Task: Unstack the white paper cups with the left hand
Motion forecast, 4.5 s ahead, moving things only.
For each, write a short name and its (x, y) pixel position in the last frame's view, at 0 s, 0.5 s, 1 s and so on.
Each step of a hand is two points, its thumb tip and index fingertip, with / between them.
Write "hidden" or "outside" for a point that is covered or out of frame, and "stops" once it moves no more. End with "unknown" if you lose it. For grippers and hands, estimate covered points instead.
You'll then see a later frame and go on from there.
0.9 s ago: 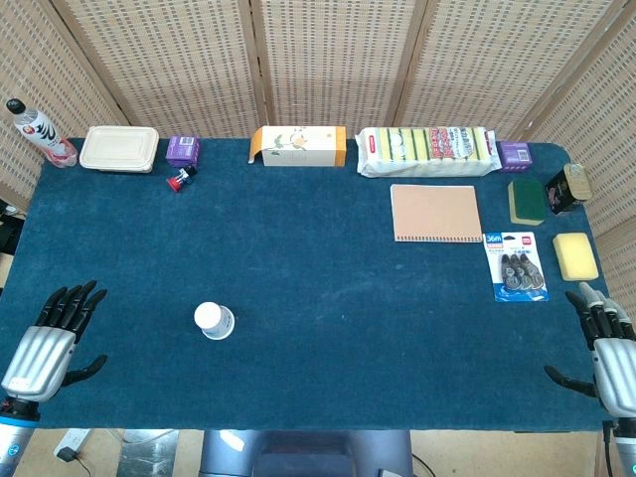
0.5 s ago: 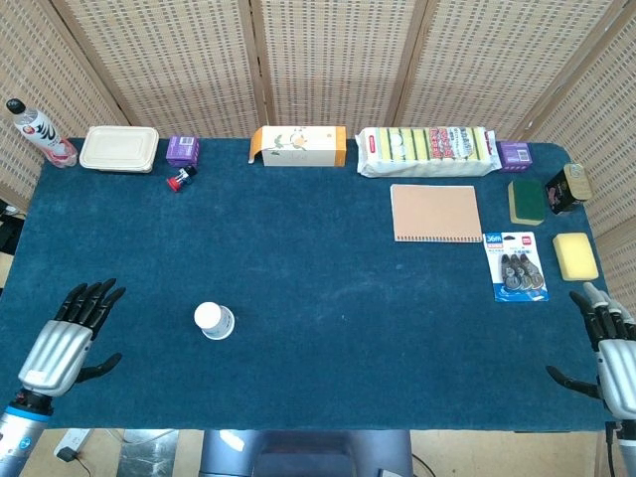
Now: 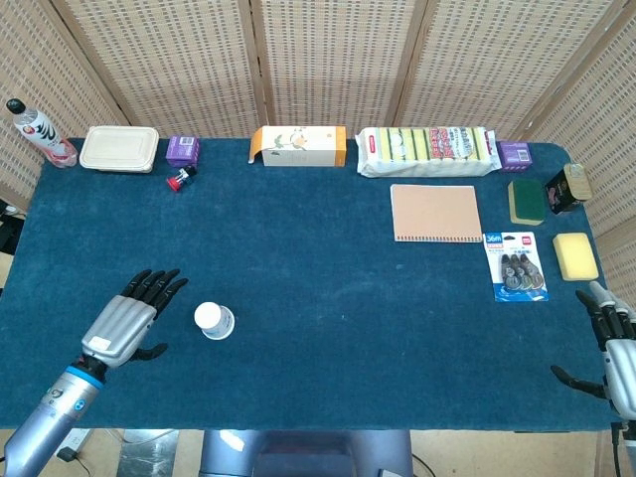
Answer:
white paper cup: (214, 320) (214, 320) (214, 320) (213, 320) (212, 320) (210, 314) (201, 305) (169, 295) (179, 305) (183, 306)
left hand: (166, 346)/(187, 280) (186, 338)/(206, 285) (194, 336)/(211, 288) (199, 335)/(215, 293) (199, 334)/(212, 297) (196, 328)/(208, 294) (186, 321)/(195, 285) (153, 312)/(161, 276) (166, 317)/(173, 284) (172, 318)/(180, 285)

